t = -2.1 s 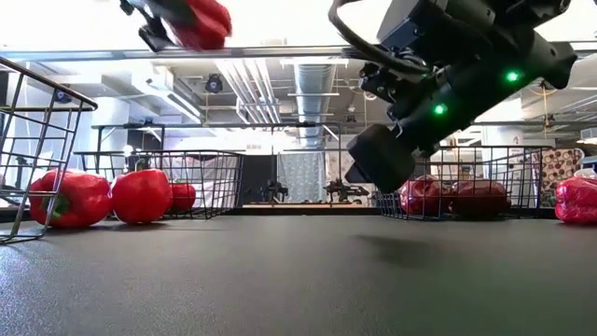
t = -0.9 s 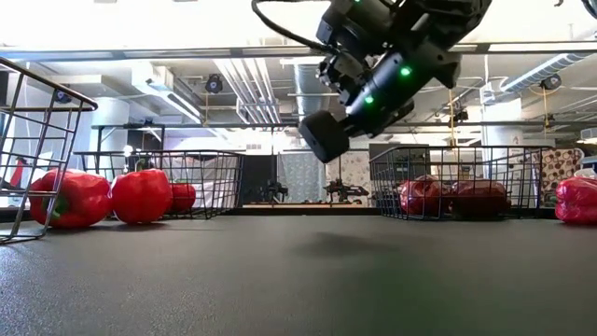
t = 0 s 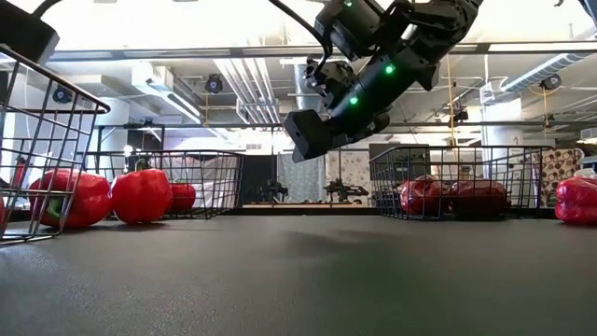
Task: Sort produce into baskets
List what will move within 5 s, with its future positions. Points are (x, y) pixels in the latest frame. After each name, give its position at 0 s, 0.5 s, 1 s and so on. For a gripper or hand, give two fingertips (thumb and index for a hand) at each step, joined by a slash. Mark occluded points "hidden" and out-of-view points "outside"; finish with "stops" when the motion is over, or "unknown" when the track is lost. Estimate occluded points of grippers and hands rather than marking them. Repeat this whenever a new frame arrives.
red bell pepper: (0, 214) (0, 214) (0, 214) (0, 214) (0, 214) (0, 214) (0, 214) (0, 214) (0, 210) (0, 204) (0, 200)
red bell pepper: (141, 195) (141, 195) (141, 195) (141, 195) (145, 192) (155, 184) (166, 176) (82, 59) hidden hidden hidden
left gripper: outside outside (108, 56)/(119, 61) (122, 106)/(144, 112) (134, 140)/(163, 147) (144, 150)/(173, 156) (153, 160)/(182, 165) outside outside outside outside
right gripper: (293, 159)/(298, 160) (294, 160)/(299, 161) (290, 160)/(296, 161) (290, 163)/(295, 164) (289, 166)/(295, 167) (289, 167)/(295, 168) (289, 169)/(295, 170) (295, 173)/(300, 174) (296, 174)/(302, 175) (294, 172)/(300, 173) (293, 171)/(298, 172)

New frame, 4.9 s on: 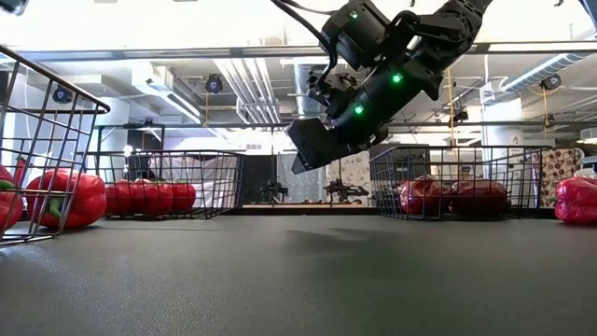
red bell pepper: (65, 199) (65, 199) (65, 199) (67, 185) (76, 114) (85, 43) (91, 0) hidden hidden hidden hidden
left gripper: outside (59, 22)/(93, 41) (67, 119)/(116, 132) (53, 164)/(111, 176) outside outside outside outside outside outside outside
right gripper: (293, 171)/(298, 172) (293, 171)/(298, 172) (292, 171)/(298, 172) (291, 174)/(297, 175) (296, 176)/(302, 177) (301, 179)/(307, 180) (299, 176)/(304, 178) (285, 167)/(291, 169) (346, 104)/(361, 136) (444, 26)/(428, 105) (502, 4)/(455, 96)

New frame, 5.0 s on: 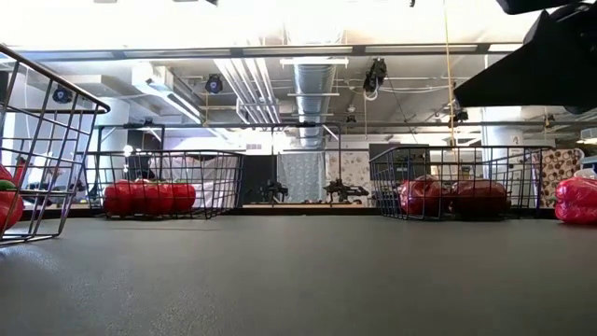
red bell pepper: (0, 200) (0, 200) (0, 200) (0, 200) (0, 200) (0, 200) (0, 200) (0, 204) (0, 172) (4, 199) (4, 199)
wrinkled red bell pepper: (583, 200) (583, 200) (583, 200) (583, 200) (583, 200) (581, 200) (573, 200) (483, 196) (382, 195) (378, 194) (398, 203)
metal wire basket: (30, 151) (30, 151) (30, 151) (30, 151) (30, 151) (30, 151) (30, 151) (20, 153) (26, 121) (34, 150) (35, 150)
left gripper: outside (302, 91)/(357, 73) (421, 142)/(447, 148) (407, 182)/(422, 186) (397, 196)/(408, 197) (391, 194)/(400, 194) (387, 198)/(396, 197) (311, 171)/(328, 240) (254, 139)/(266, 194) (278, 161)/(302, 190) (332, 165)/(359, 189)
right gripper: (502, 4)/(455, 96) (519, 220)/(547, 228) (528, 162)/(557, 139) (554, 185)/(578, 161) (569, 197)/(590, 173) (574, 199)/(591, 179) (563, 195)/(578, 181) (476, 174)/(493, 166) (373, 164)/(394, 157) (386, 156)/(370, 145) (422, 119)/(385, 133)

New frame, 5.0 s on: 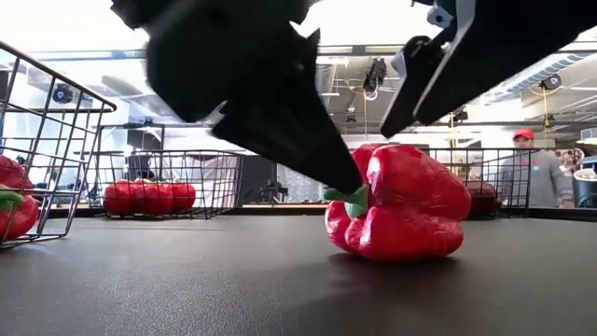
wrinkled red bell pepper: (398, 203) (375, 180) (351, 158) (332, 140) hidden hidden hidden hidden hidden hidden hidden
left gripper: (332, 165)/(359, 189) (328, 148)/(360, 165) (325, 131)/(361, 141) (322, 117)/(362, 121) outside outside outside outside outside (234, 61)/(242, 65) (237, 80)/(244, 81)
right gripper: (422, 119)/(385, 133) (407, 123)/(381, 132) (392, 126)/(377, 130) (381, 132)/(374, 131) (384, 146)/(378, 142) (386, 157)/(381, 151) (384, 155)/(379, 149) (383, 155)/(378, 148) (383, 154)/(377, 147) (366, 155)/(363, 150) (327, 162)/(329, 161)
hand on the left: outside outside outside outside outside outside outside (292, 198)/(291, 207) outside outside (152, 172)/(154, 182)
hand on the right: (562, 205)/(567, 210) (556, 204)/(561, 209) (550, 203)/(555, 209) (545, 203)/(550, 208) outside outside outside outside outside (310, 211)/(315, 217) (290, 210)/(295, 217)

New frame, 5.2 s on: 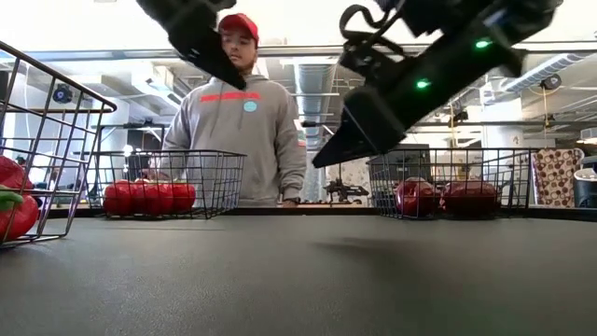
left gripper: (238, 86)/(244, 87) (170, 40)/(176, 39) (152, 35)/(158, 33) (150, 52)/(155, 50) (151, 76)/(156, 75) (150, 85)/(155, 83) (148, 86)/(152, 85) (149, 94)/(154, 92) (151, 100)/(155, 98) stops
right gripper: (313, 164)/(318, 165) (315, 131)/(320, 132) (368, 64)/(372, 67) (409, 53)/(413, 56) (444, 63)/(448, 65) (463, 77)/(467, 78) (464, 87)/(467, 89) stops
hand on the left: (152, 172)/(154, 182) (164, 166)/(172, 176) (184, 169)/(201, 181) (195, 166)/(213, 178) (202, 161)/(219, 171) (194, 150)/(214, 163) outside outside outside outside outside
hand on the right: (284, 210)/(288, 217) (304, 211)/(308, 218) outside outside outside outside (289, 209)/(294, 217) (280, 208)/(285, 216) (253, 206)/(258, 215) (216, 202)/(220, 212) outside

